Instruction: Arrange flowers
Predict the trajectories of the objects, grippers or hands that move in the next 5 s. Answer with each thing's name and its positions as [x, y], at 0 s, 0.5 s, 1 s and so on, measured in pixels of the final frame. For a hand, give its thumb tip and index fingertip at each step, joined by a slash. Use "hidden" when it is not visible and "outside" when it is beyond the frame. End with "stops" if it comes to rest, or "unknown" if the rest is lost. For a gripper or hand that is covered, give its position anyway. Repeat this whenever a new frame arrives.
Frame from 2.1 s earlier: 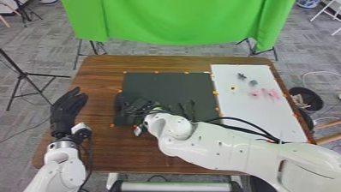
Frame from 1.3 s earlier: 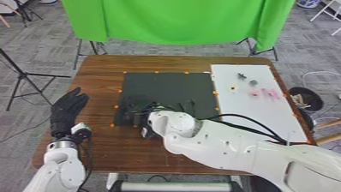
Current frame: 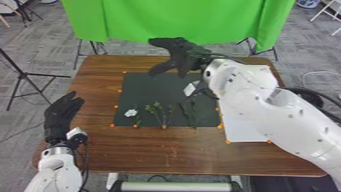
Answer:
small pink flower: hidden hidden [255, 94] hidden [255, 94] [233, 85] [196, 71] [148, 75] [128, 87] [129, 97] [134, 100]
left black-gloved robot hand: [83, 101]/[75, 92] [86, 103]/[78, 94] [89, 105]/[81, 96] [90, 105]/[82, 97] [90, 105]/[83, 97] [90, 105]/[83, 97] [90, 104]/[83, 96] [89, 103]/[82, 95] [86, 102]/[79, 93] [80, 100]/[74, 91] [82, 100]/[76, 91]
right black-gloved robot hand: [150, 73]/[149, 41] [188, 80]/[192, 53] [225, 87]/[235, 66] [240, 94]/[249, 79] [246, 101]/[252, 90] [228, 93]/[231, 85] [195, 75]/[195, 68] [150, 78]/[147, 72] [129, 90]/[125, 84] [130, 99]/[126, 94] [135, 101]/[132, 96]

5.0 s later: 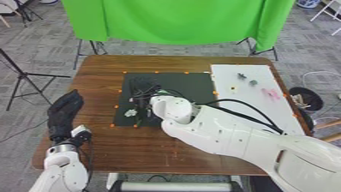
large pink flower: [272, 94] [272, 94] [272, 94] [272, 94] [272, 94] [272, 94] [272, 94] [254, 94] [209, 94] [163, 94] [138, 94]
left black-gloved robot hand: [82, 100]/[76, 91] [85, 100]/[80, 91] [89, 100]/[84, 91] [87, 101]/[83, 92] [86, 105]/[82, 97] [87, 104]/[82, 97] [87, 104]/[83, 96] stops
right black-gloved robot hand: [135, 101]/[132, 96] [135, 102]/[132, 97] [136, 104]/[131, 96] [126, 87]/[126, 72] [228, 46]/[239, 18] [262, 77]/[278, 61] [262, 95]/[275, 85] [245, 99]/[254, 92] [204, 98]/[208, 90] [162, 96]/[162, 88] [139, 95]/[136, 88]

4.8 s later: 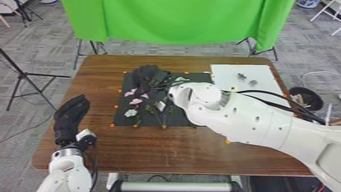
large pink flower: [136, 93] [141, 95] [146, 98] [150, 99] stops
right black-gloved robot hand: [137, 94]/[134, 87] [142, 97]/[139, 90] [146, 100]/[143, 93] [154, 99]/[152, 92] [176, 87]/[177, 77] [198, 74]/[202, 61] [217, 67]/[223, 53] [224, 82]/[226, 72] [229, 91]/[228, 84] [213, 74]/[213, 69] [164, 75]/[161, 69]

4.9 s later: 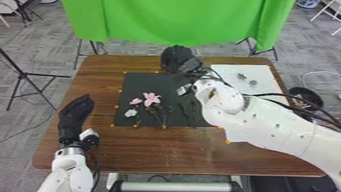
cream flower with dark centre: hidden hidden [163, 94] hidden [165, 103] stops
right black-gloved robot hand: [166, 71]/[163, 66] [157, 90]/[153, 84] [161, 95]/[157, 89] [165, 100]/[161, 94] [167, 101]/[163, 95] [176, 91]/[175, 80] [217, 68]/[223, 52] [240, 84]/[248, 70] [248, 93]/[254, 81] [235, 87]/[239, 77] [222, 81]/[224, 74]

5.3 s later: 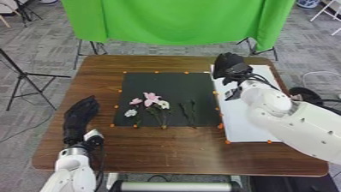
round blue-grey flower: hidden hidden [180, 95] [187, 95] [188, 97] [190, 98] stops
star-shaped blue-grey flower: hidden hidden [242, 76] [242, 76] hidden hidden hidden [242, 76] [240, 71] [239, 67] [219, 97]
left black-gloved robot hand: [98, 105]/[94, 97] [98, 105]/[94, 97] [98, 105]/[94, 97] [98, 105]/[94, 97] [98, 105]/[94, 97] [98, 105]/[94, 96] [100, 105]/[95, 96] [102, 105]/[98, 96] [103, 105]/[99, 96] [104, 105]/[101, 96] [96, 99]/[91, 91]
right black-gloved robot hand: [215, 77]/[215, 71] [191, 89]/[189, 83] [181, 96]/[178, 90] [192, 93]/[190, 86] [205, 85]/[207, 74] [219, 77]/[223, 62] [229, 76]/[235, 61] [235, 86]/[240, 75] [236, 79]/[240, 71] [238, 73]/[240, 66] [219, 100]/[222, 93]

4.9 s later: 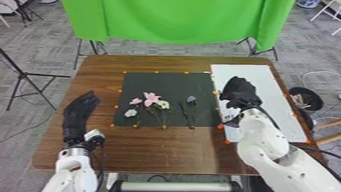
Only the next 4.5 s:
star-shaped blue-grey flower: [221, 95] [211, 102] [206, 106] [204, 109] stops
left black-gloved robot hand: [98, 100]/[93, 92] [87, 95]/[82, 87] [86, 95]/[82, 87] [88, 95]/[85, 88] [90, 96]/[86, 89] [91, 97]/[88, 90] [91, 98]/[88, 91] [91, 94]/[85, 85] [98, 94]/[79, 75] [97, 87]/[82, 73]
right black-gloved robot hand: [221, 99]/[224, 92] [211, 107]/[214, 100] [205, 111]/[208, 104] [211, 104]/[212, 97] [224, 89]/[221, 83] [240, 77]/[237, 67] [260, 76]/[274, 51] [260, 87]/[271, 54] [314, 74]/[285, 44] [261, 73]/[270, 50]

